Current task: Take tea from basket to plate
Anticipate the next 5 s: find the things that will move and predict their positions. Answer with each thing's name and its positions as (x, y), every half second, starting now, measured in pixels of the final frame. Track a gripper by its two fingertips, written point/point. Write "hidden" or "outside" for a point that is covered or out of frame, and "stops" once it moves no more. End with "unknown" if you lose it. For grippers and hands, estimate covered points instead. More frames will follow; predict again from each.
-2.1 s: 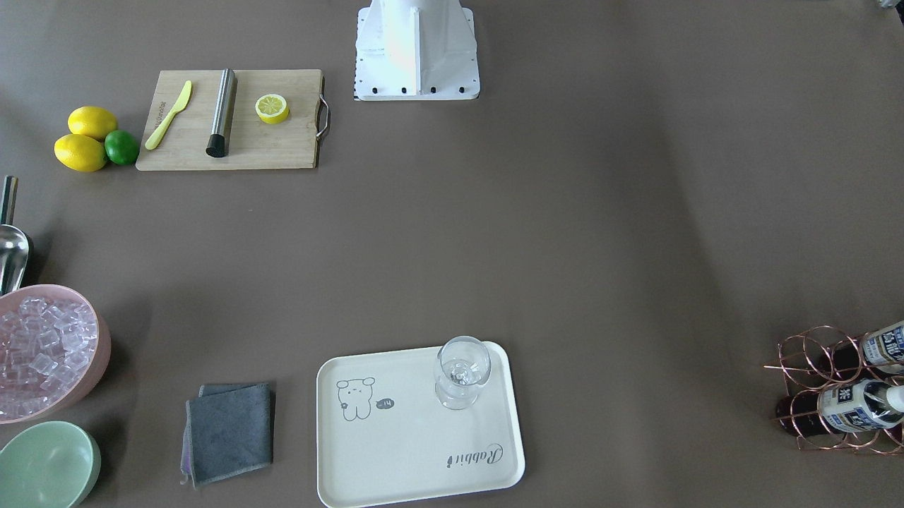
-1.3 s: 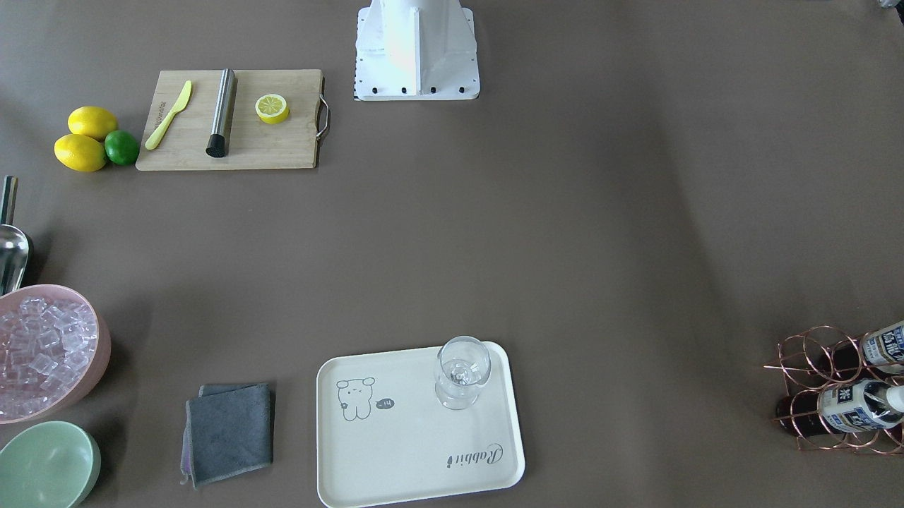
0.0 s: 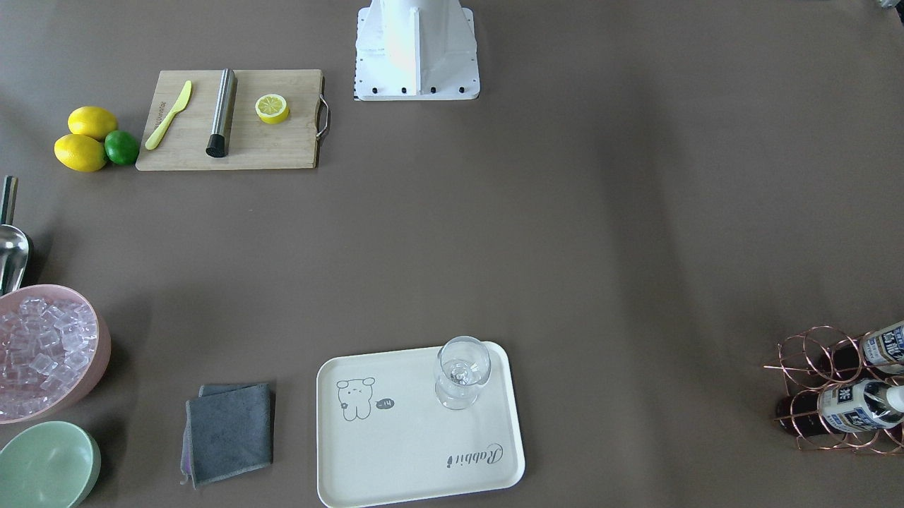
copper wire basket: (859, 387) (859, 387) (859, 387) (859, 387) (859, 387) (859, 387) (859, 387) (859, 387) (859, 387) (859, 387) (848, 370)
white-capped tea bottle: (843, 409) (843, 409) (843, 409) (843, 409) (843, 409) (843, 409) (843, 409) (843, 409) (843, 409) (843, 409) (831, 393)
white-capped tea bottle: (879, 351) (879, 351) (879, 351) (879, 351) (879, 351) (879, 351) (879, 351) (879, 351) (879, 351) (879, 351) (866, 333)

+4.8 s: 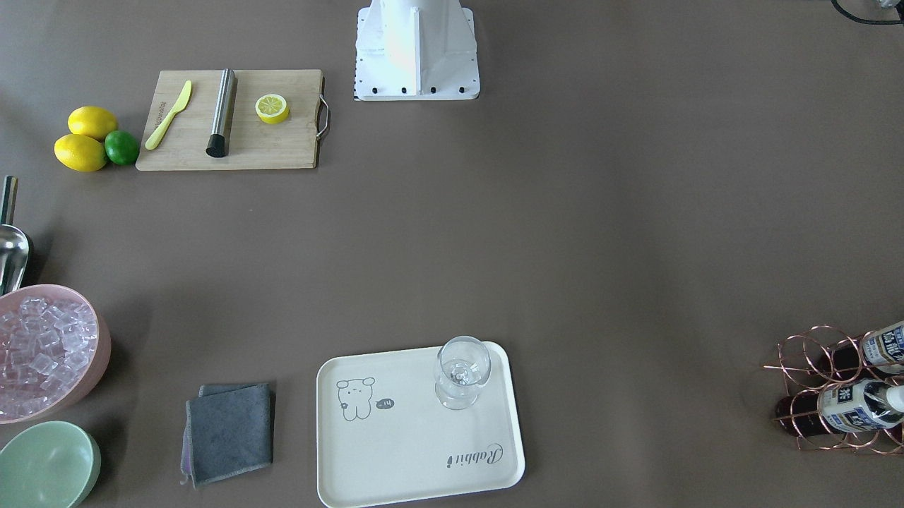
copper wire basket: (859, 387) (829, 339) (799, 292) (764, 245) (637, 218) (524, 195) (475, 196) (428, 198) stops
white-capped tea bottle: (843, 409) (807, 363) (771, 317) (730, 272) (600, 248) (483, 227) (427, 219) (373, 210) stops
white-capped tea bottle: (879, 351) (843, 299) (807, 247) (766, 197) (637, 179) (522, 165) (473, 167) (425, 168) stops
white-capped tea bottle: hidden hidden hidden (851, 257) (712, 228) (588, 205) (533, 205) (480, 206) stops
robot's left gripper: outside outside outside (797, 173)/(807, 187) (625, 139)/(632, 153) (512, 115)/(516, 129) (456, 110)/(458, 123) (424, 125)/(425, 137) (421, 121)/(423, 133) (428, 123)/(430, 134) (436, 127)/(438, 138)
robot's right gripper: outside outside outside outside outside outside outside outside outside (78, 199)/(28, 242) (169, 185)/(127, 231)

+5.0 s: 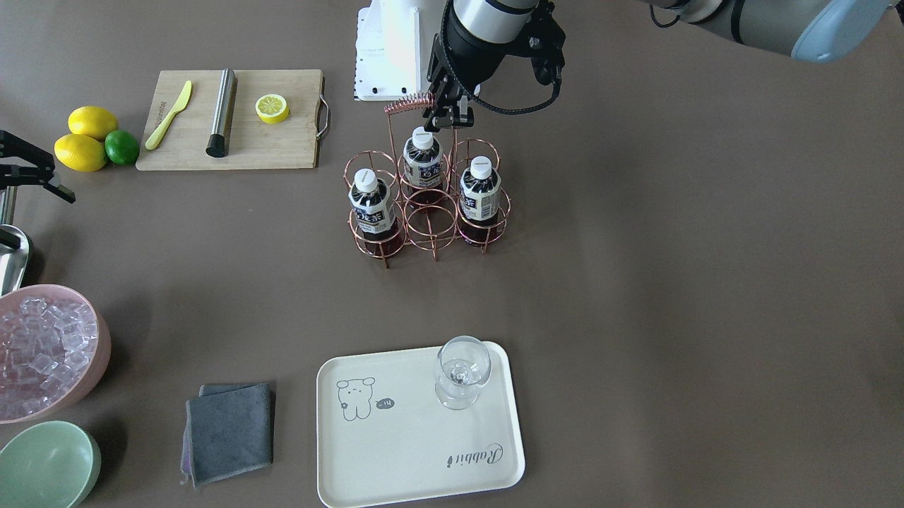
robot's left gripper: (435, 127)/(437, 138) (437, 122)/(438, 133) (437, 119)/(439, 130) (442, 122)/(444, 133) (444, 117)/(446, 128) stops
robot's right gripper: (161, 186)/(117, 232) (257, 155)/(221, 206) (340, 132)/(309, 184) (350, 149)/(313, 196) (363, 145)/(324, 189) (374, 152)/(334, 194) (393, 164)/(352, 205) (399, 163)/(361, 200) (386, 177)/(359, 203) (390, 177)/(362, 204) (396, 180)/(370, 204)

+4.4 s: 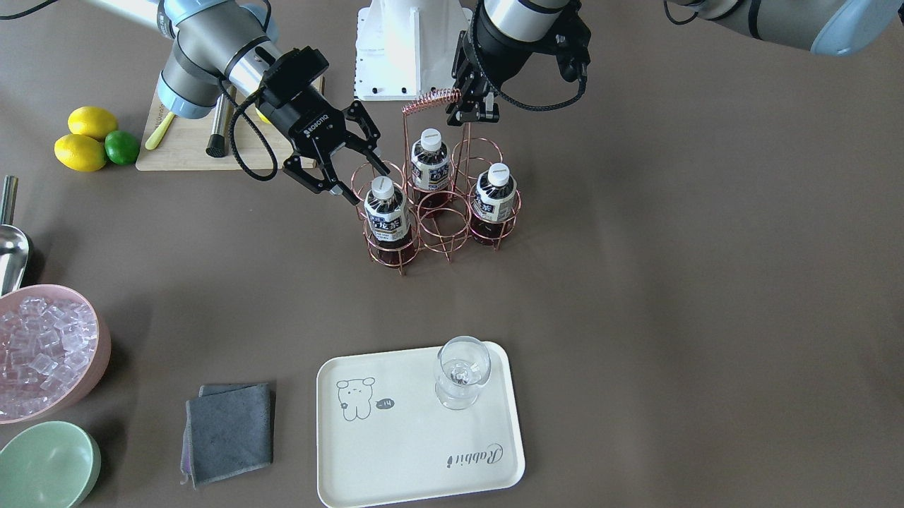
copper wire basket: (438, 199) (438, 199) (438, 200) (438, 200) (438, 200) (439, 200) (439, 201) (437, 201) (452, 201) (521, 196) (589, 192)
white-capped tea bottle: (388, 219) (388, 217) (387, 215) (387, 213) (381, 206) (375, 200) (348, 239) (310, 304) (285, 358) (309, 376) (333, 394)
white-capped tea bottle: (431, 168) (431, 168) (432, 169) (432, 169) (431, 169) (430, 169) (431, 170) (434, 171) (453, 171) (523, 166) (593, 161)
white-capped tea bottle: (493, 203) (493, 204) (494, 204) (494, 205) (494, 205) (493, 205) (496, 206) (500, 208) (519, 210) (589, 211) (659, 212)
robot's left gripper: (451, 118)/(453, 127) (451, 118)/(452, 127) (451, 119)/(453, 129) (452, 119)/(454, 132) (447, 118)/(450, 132) (444, 116)/(448, 132) (444, 118)/(446, 130) (445, 119)/(448, 131) (489, 118)/(493, 131) (593, 88)/(598, 103) (700, 107)/(704, 121)
robot's right gripper: (389, 177)/(361, 204) (396, 179)/(369, 204) (393, 186)/(378, 201) (391, 179)/(376, 194) (380, 168)/(363, 184) (363, 155)/(344, 172) (332, 186)/(310, 203) (284, 266)/(258, 281) (280, 345)/(252, 357) (312, 399)/(285, 411) (340, 398)/(314, 409)

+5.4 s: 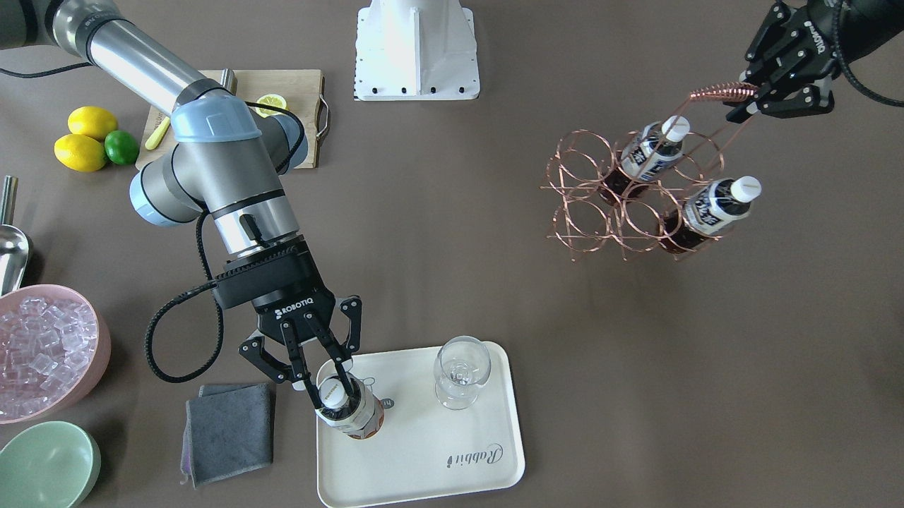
copper wire basket: (638, 189) (718, 235) (797, 281) (830, 319) (842, 334) stops
white-capped tea bottle: (350, 406) (355, 400) (359, 395) (365, 395) stops
white-capped tea bottle: (644, 158) (728, 205) (813, 251) (851, 291) (866, 306) (867, 299) stops
white-capped tea bottle: (709, 213) (791, 264) (872, 316) (897, 354) (903, 369) (903, 364) stops
robot's left gripper: (793, 122)/(796, 136) (896, 174)/(898, 188) outside outside outside outside outside outside outside outside outside
robot's right gripper: (355, 387)/(330, 398) (361, 379)/(337, 389) (361, 375)/(335, 386) (374, 354)/(308, 382) (372, 346)/(304, 376) (328, 340)/(260, 373) (263, 322)/(198, 349) (194, 313)/(131, 330) (110, 297)/(47, 304) outside outside

